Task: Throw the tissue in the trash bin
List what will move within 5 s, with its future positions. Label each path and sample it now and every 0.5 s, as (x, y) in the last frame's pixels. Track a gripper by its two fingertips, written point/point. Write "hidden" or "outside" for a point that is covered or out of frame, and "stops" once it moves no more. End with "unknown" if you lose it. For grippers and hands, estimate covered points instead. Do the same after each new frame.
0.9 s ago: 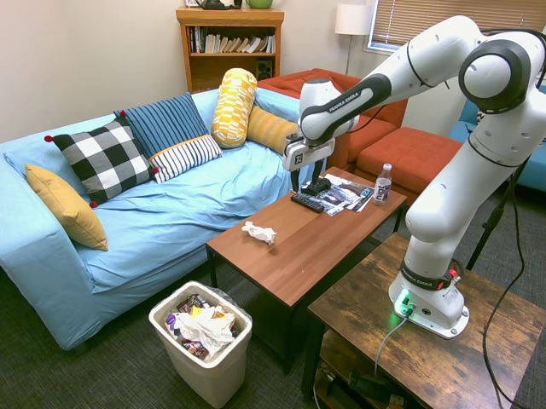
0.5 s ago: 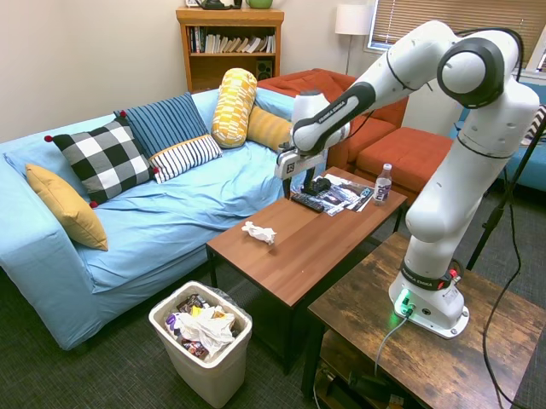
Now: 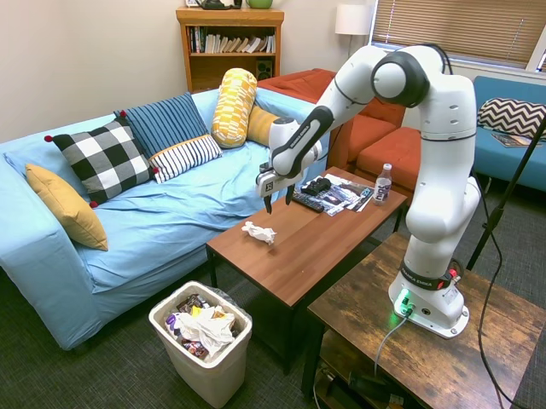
crumpled white tissue: (259, 233) (259, 233) (257, 234) (255, 235) (257, 236) (260, 235) (254, 232) (213, 240) (195, 287) (193, 298) (193, 305)
robot gripper: (270, 213)/(288, 204) (255, 230)/(272, 220) (252, 235)/(270, 226) (250, 239)/(268, 231) (254, 240)/(266, 233) (258, 237)/(265, 233) (252, 234)/(256, 232) (210, 242)/(214, 240) (193, 287)/(197, 284) (192, 296)/(198, 291) (190, 300)/(201, 290)

